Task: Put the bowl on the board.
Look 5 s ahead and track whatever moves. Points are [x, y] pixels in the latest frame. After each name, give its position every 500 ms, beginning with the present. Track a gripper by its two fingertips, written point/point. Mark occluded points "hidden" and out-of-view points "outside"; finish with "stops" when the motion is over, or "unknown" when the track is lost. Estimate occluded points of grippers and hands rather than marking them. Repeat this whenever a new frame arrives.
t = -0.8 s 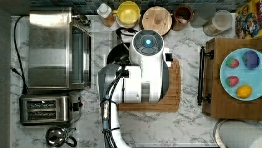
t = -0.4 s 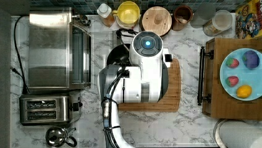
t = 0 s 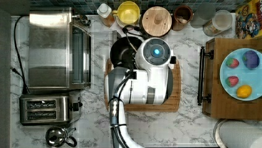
black bowl: [126, 53] [146, 67] [159, 81] [163, 88] stops
gripper: [144, 67]/[142, 65] [159, 81]/[157, 78] [172, 99]/[171, 96] [174, 102]/[172, 99] [176, 103]/[172, 95] [176, 104]/[171, 94] [177, 103]/[172, 93] [175, 103]/[170, 94] stops

